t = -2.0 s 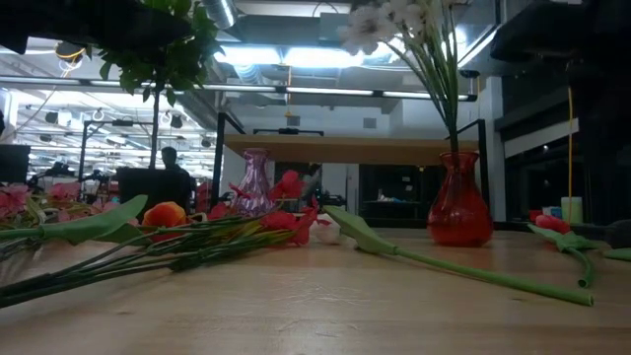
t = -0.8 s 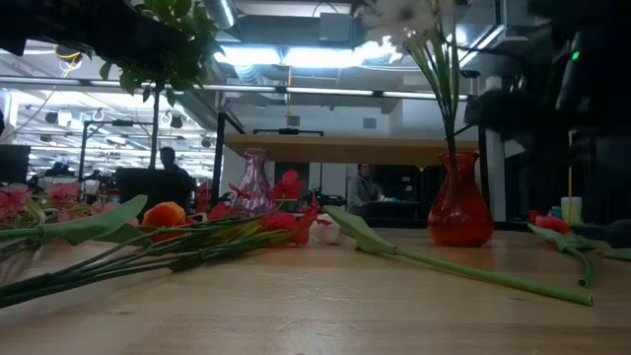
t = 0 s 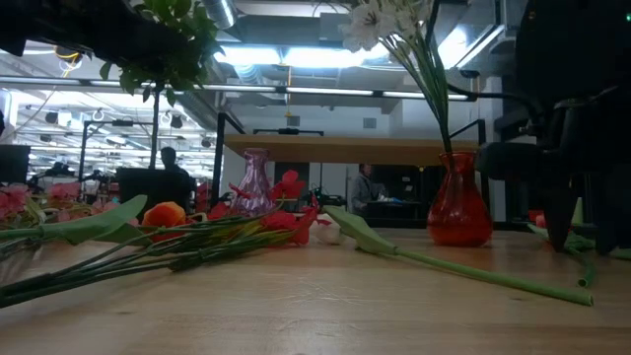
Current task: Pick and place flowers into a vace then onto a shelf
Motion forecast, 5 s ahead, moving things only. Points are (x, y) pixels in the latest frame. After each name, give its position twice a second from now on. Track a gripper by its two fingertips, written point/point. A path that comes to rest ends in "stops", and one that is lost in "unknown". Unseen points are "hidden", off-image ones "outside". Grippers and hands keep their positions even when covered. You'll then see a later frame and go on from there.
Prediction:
red tulip: (566, 243) (574, 241) (577, 208) (581, 175) (560, 128) (533, 79) (519, 49) (523, 36) (533, 16) (506, 41) (475, 28)
robot's right gripper: (561, 244)/(607, 248) (587, 244)/(596, 244) (587, 220)/(588, 220) (603, 165)/(603, 165) (559, 116)/(559, 116) (505, 61)/(505, 61) (497, 28)/(497, 28) (505, 24)/(505, 24) outside outside outside

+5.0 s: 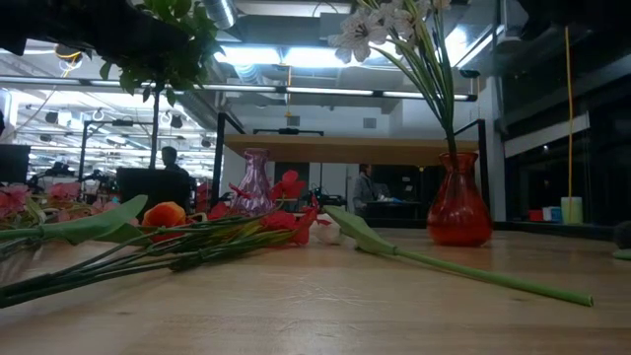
red tulip: (473, 28) (454, 41) (447, 55) (444, 66) (444, 76) (445, 85) (444, 87) (443, 93) (443, 99) stops
robot's left gripper: (186, 38)/(185, 38) (186, 38)/(185, 38) (186, 38)/(185, 38) (186, 38)/(185, 38) (186, 38)/(185, 38) (186, 38)/(185, 38) (186, 38)/(185, 38) (186, 38)/(185, 38) (185, 40)/(185, 40) (181, 51)/(181, 51) (194, 63)/(194, 63)
robot's right gripper: outside outside outside (440, 10)/(440, 10) (427, 47)/(427, 47) (427, 50)/(426, 52) (434, 58)/(429, 66) (454, 53)/(445, 64) (464, 19)/(459, 26) (461, 20)/(461, 20) (467, 10)/(467, 11)

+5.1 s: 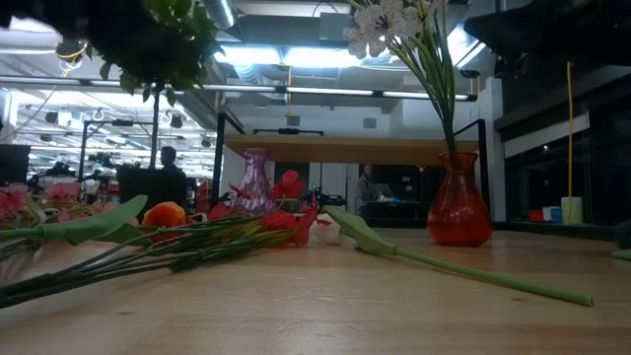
robot's left gripper: (197, 54)/(197, 54) (199, 46)/(199, 46) (137, 60)/(137, 60) (90, 73)/(91, 73) (94, 79)/(95, 78) (87, 79)/(92, 75) (79, 123)/(95, 115) (58, 196)/(76, 195) (68, 206)/(89, 203) (72, 209)/(93, 208) (55, 250)/(72, 256)
robot's right gripper: (467, 11)/(467, 12) (467, 34)/(466, 35) (473, 26)/(472, 26) (473, 26)/(472, 27) (474, 31)/(472, 32) (474, 34)/(473, 35) stops

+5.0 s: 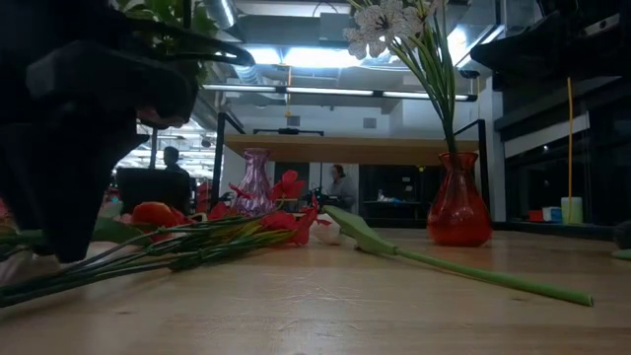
orange tulip: (73, 232) (96, 231) (102, 196) (123, 115) (160, 64) (195, 61) (237, 35) (253, 26) (253, 38) (261, 51) (263, 56)
robot's left gripper: (55, 250)/(72, 256) (35, 257)/(37, 258) (50, 223)/(51, 223) (115, 109)/(115, 109) (191, 65)/(191, 65) (223, 49)/(223, 48) (255, 15)/(255, 15) outside (264, 14)/(264, 14) (274, 31)/(274, 31) (273, 37)/(273, 37)
robot's right gripper: (474, 39)/(473, 40) (474, 39)/(473, 40) (474, 39)/(473, 40) (474, 40)/(473, 41) (474, 40)/(473, 41) (474, 40)/(473, 41) (474, 44)/(473, 45) (475, 49)/(474, 50) stops

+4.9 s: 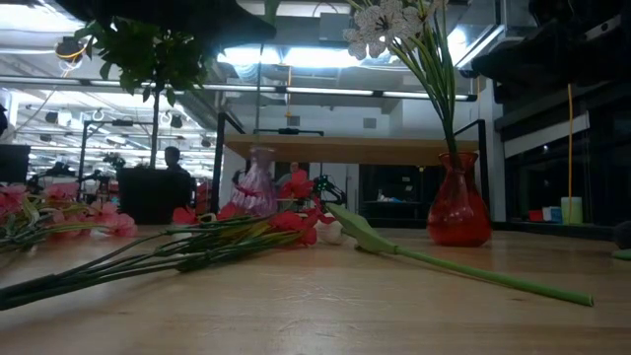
orange tulip: (262, 52) (267, 72) (275, 86) (254, 87) (252, 92) (256, 99) (262, 104) (263, 108) (264, 113) stops
robot's left gripper: (274, 33)/(274, 33) (280, 60)/(280, 60) (289, 70)/(289, 70) (264, 76)/(264, 76) (262, 82)/(262, 80) (257, 100)/(260, 94) (238, 92)/(239, 85) (217, 80)/(217, 77) (177, 58)/(177, 58) (124, 58)/(124, 57) (66, 95)/(66, 95)
robot's right gripper: (475, 51)/(474, 52) (476, 53)/(474, 54) (479, 71)/(478, 72) (479, 72)/(478, 73) (479, 71)/(478, 72) (479, 71)/(478, 72) (479, 71)/(478, 72) (479, 72)/(478, 73) (479, 72)/(478, 73) (479, 71)/(478, 72) (481, 80)/(480, 81)

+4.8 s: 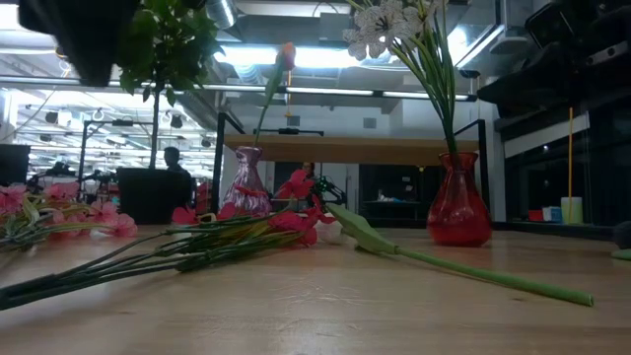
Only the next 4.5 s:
pink flower bouquet: (41, 221) (41, 221) (41, 221) (41, 221) (41, 221) (41, 221) (46, 221) (68, 220) (90, 219) (136, 151)
robot's left gripper: (91, 86)/(91, 86) (51, 92)/(52, 92) (26, 96)/(27, 96) (52, 121)/(63, 120) (35, 121)/(80, 119) outside/(43, 213) outside/(27, 240) outside/(15, 276) outside (49, 154)/(49, 154)
robot's right gripper: (481, 80)/(480, 81) (487, 88)/(485, 88) (487, 88)/(485, 89) (487, 89)/(485, 89) (491, 101)/(490, 101) stops

